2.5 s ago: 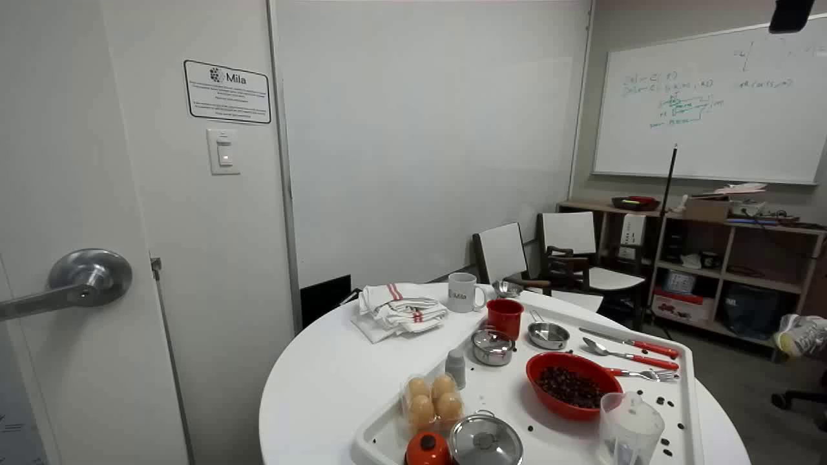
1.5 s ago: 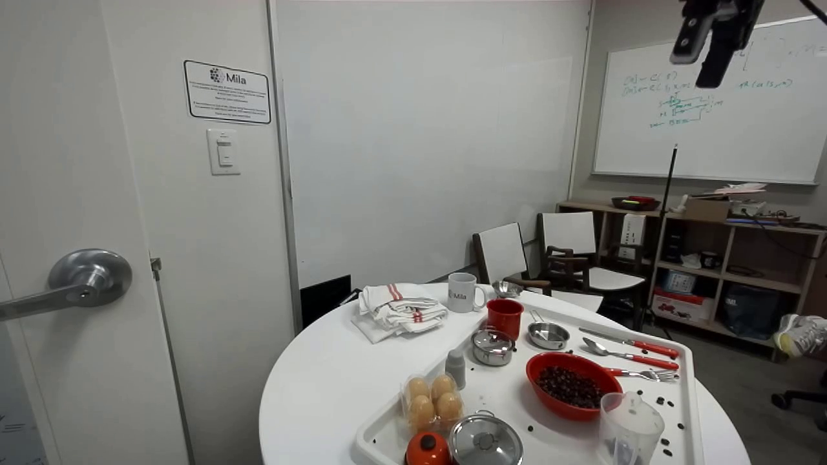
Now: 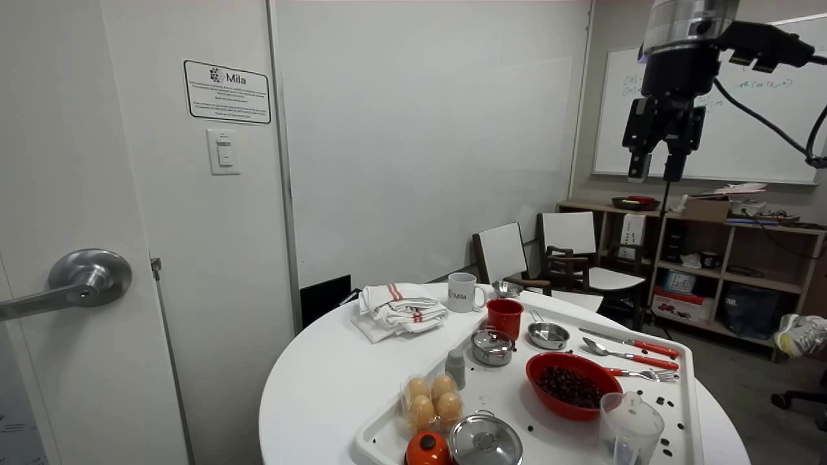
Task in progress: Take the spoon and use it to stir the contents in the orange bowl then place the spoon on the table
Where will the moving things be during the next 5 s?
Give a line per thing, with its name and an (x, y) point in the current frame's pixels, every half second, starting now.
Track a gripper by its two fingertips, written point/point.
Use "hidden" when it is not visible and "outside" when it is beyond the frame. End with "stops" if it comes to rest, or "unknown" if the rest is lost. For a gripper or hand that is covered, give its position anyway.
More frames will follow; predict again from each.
gripper: (668, 181)/(635, 182) (663, 225)/(641, 235) (665, 249)/(647, 266) (658, 271)/(638, 288) (660, 283)/(642, 301) (662, 288)/(644, 307) (667, 301)/(657, 325) (655, 310)/(655, 334) (653, 331)/(646, 351) (664, 350)/(657, 368) (693, 362)/(687, 380)

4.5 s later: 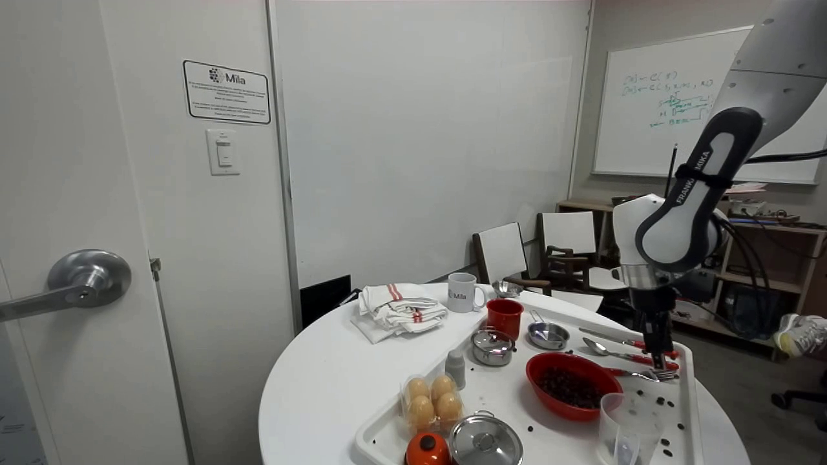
spoon with orange handle: (628, 355) (628, 355) (628, 355) (628, 355) (628, 355) (628, 355) (628, 354) (627, 352) (623, 346) (620, 341) (616, 333)
gripper: (666, 351)/(660, 370) (693, 362)/(686, 379) (680, 351)/(672, 367) (669, 340)/(663, 355) (666, 348)/(664, 363) (667, 358)/(665, 372) (676, 363)/(674, 372) (674, 365)/(674, 368) (670, 362)/(670, 365) (664, 355)/(663, 358) (662, 338)/(661, 341)

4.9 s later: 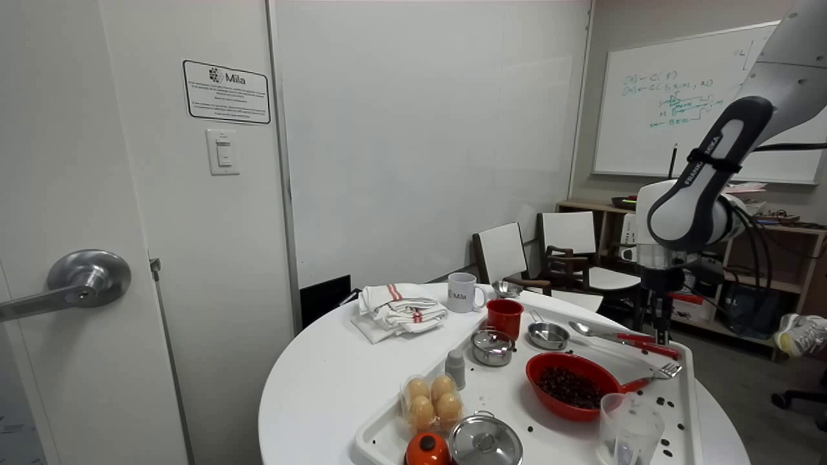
spoon with orange handle: (616, 336) (610, 317) (604, 298) (597, 289) (587, 300) (578, 311) (579, 325) (581, 330) (588, 332) (600, 330) (611, 331)
orange bowl of dark beans: (574, 385) (574, 385) (574, 385) (574, 385) (574, 385) (574, 385) (574, 385) (572, 381) (572, 375) (576, 368) (583, 364)
gripper: (662, 343)/(662, 346) (661, 305)/(662, 307) (648, 273)/(650, 276) (643, 259)/(646, 261) (628, 267)/(632, 269) (605, 270)/(610, 273) (605, 278)/(610, 281) (606, 284)/(611, 288) (614, 285)/(619, 289) (624, 284)/(628, 287) (637, 286)/(642, 289)

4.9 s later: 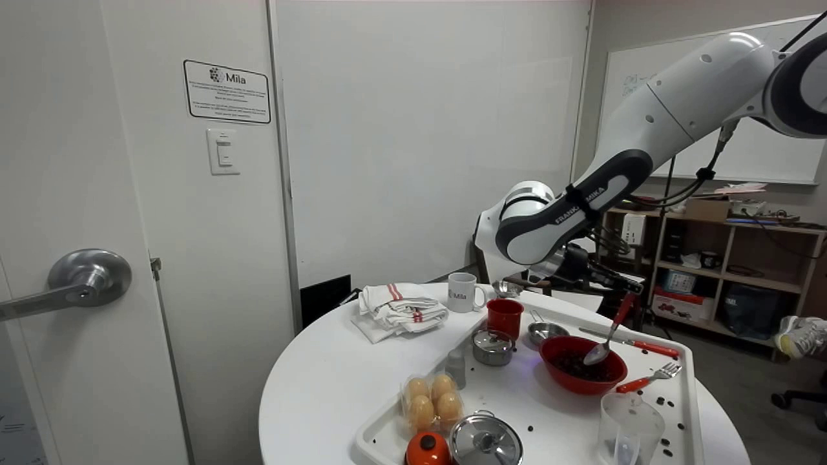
spoon with orange handle: (611, 331) (609, 335) (594, 327) (602, 316) (603, 325) (598, 333) (587, 334) (578, 328) (590, 328) (591, 337) (586, 340)
gripper: (636, 286)/(640, 289) (632, 290)/(636, 293) (618, 277)/(622, 281) (621, 265)/(626, 270) (617, 274)/(623, 279) (616, 284)/(622, 288) (598, 285)/(603, 289) (599, 279)/(604, 283) (613, 282)/(617, 286) (613, 297)/(617, 300) (602, 297)/(607, 301)

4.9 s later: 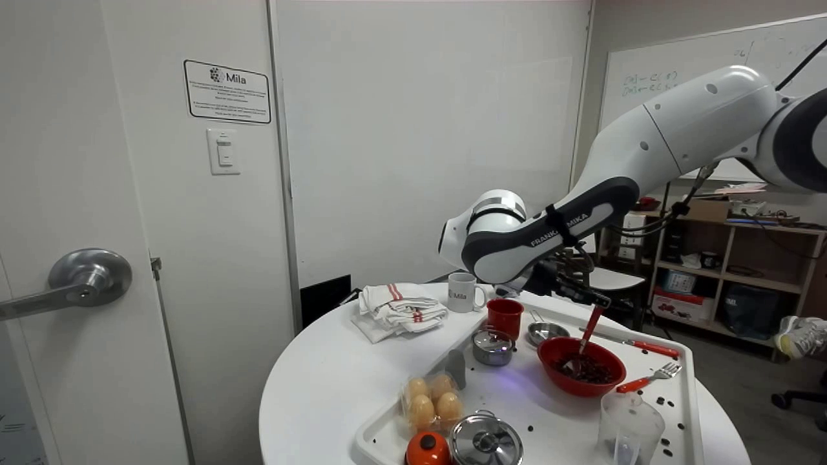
spoon with orange handle: (584, 341) (590, 339) (596, 336) (600, 330) (602, 316) (616, 313) (636, 323) (641, 330) (637, 332) (627, 328) (615, 327)
gripper: (604, 299)/(608, 302) (609, 295)/(613, 298) (625, 300)/(628, 303) (630, 295)/(632, 298) (629, 275)/(631, 279) (648, 269)/(651, 272) (671, 278)/(674, 282) (668, 282)/(672, 285) (662, 284)/(666, 288) (648, 279)/(653, 283) (631, 276)/(636, 279)

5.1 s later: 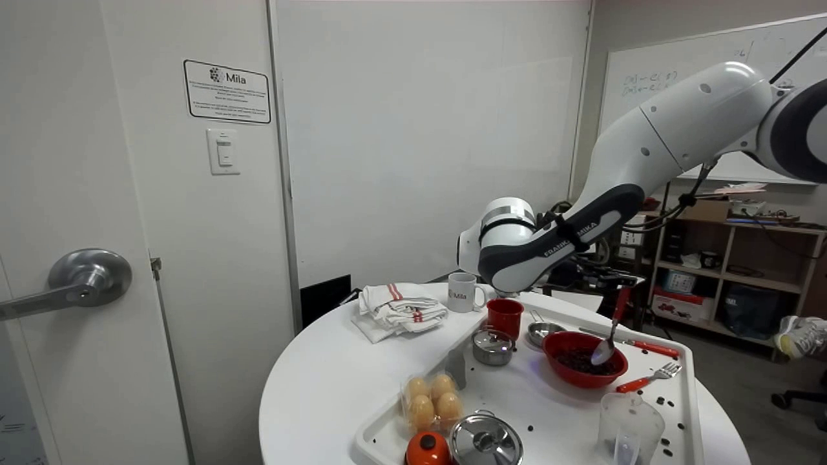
spoon with orange handle: (614, 327) (618, 330) (610, 334) (603, 333) (604, 326) (605, 320) (602, 329) (592, 337) (610, 337) (619, 336) (602, 327)
gripper: (630, 277)/(635, 280) (636, 281)/(641, 285) (626, 285)/(631, 288) (609, 289)/(614, 292) (610, 280)/(615, 283) (630, 278)/(634, 281) (625, 287)/(628, 290) (613, 296)/(617, 299) (634, 293)/(638, 296) (644, 290)/(648, 293) (625, 280)/(629, 283)

